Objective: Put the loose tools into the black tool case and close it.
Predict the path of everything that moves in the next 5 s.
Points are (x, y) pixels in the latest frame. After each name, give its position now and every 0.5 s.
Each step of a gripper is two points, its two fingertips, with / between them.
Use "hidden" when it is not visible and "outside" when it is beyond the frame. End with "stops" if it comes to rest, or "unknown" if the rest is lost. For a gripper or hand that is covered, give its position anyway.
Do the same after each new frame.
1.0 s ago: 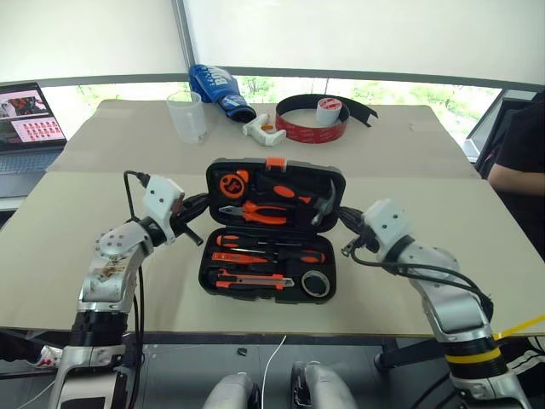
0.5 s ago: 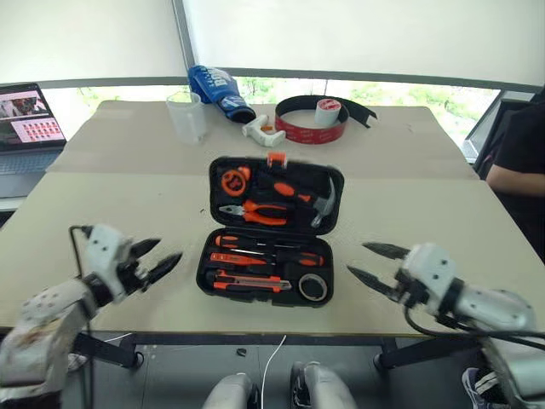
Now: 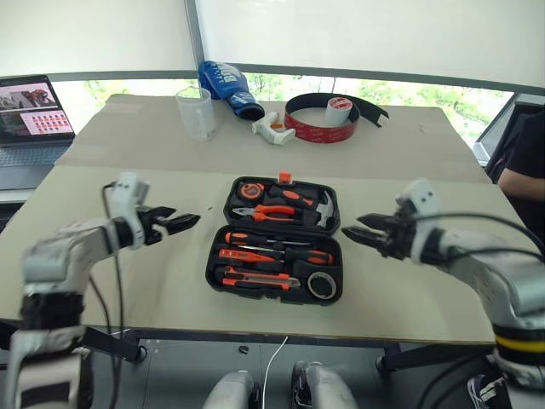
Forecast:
black tool case: (276, 241) (274, 240) (270, 239) (273, 226) (275, 226) (273, 245) (271, 263) (275, 275) (276, 276) (282, 264) (285, 264)
left gripper: (176, 210)/(201, 216) (232, 199)/(233, 205) (237, 204)/(237, 210) (233, 194)/(233, 200) (223, 196)/(224, 201) (197, 225)/(205, 233) (160, 261)/(177, 274) (145, 254)/(162, 267) (223, 218)/(223, 221) (239, 229)/(239, 233) (263, 240)/(262, 243)
right gripper: (356, 219)/(341, 229) (331, 213)/(328, 218) (326, 208)/(326, 213) (330, 198)/(330, 204) (336, 201)/(336, 206) (346, 230)/(343, 239) (360, 264)/(352, 283) (355, 310)/(349, 334) (329, 317)/(329, 322) (354, 256)/(353, 259) (343, 276)/(343, 279)

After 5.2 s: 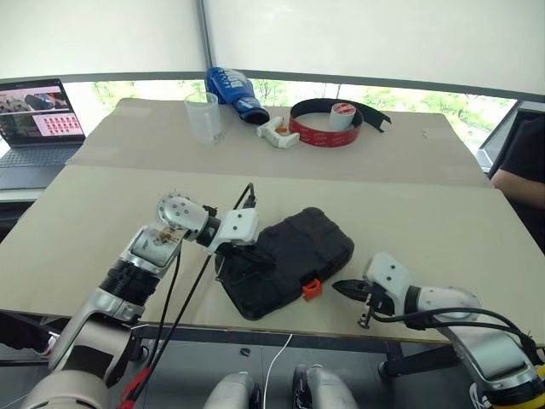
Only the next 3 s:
black tool case: (285, 264) (285, 264) (285, 264) (285, 264) (285, 264) (279, 259) (276, 257)
left gripper: (274, 260)/(273, 263) (277, 258)/(276, 262) (278, 255)/(277, 258) (279, 251)/(278, 254) (282, 248)/(281, 251) stops
right gripper: (332, 284)/(332, 287) (309, 300)/(309, 303) (313, 300)/(313, 303) (316, 299)/(316, 303) (319, 299)/(319, 302) (314, 275)/(314, 278) (308, 256)/(308, 259)

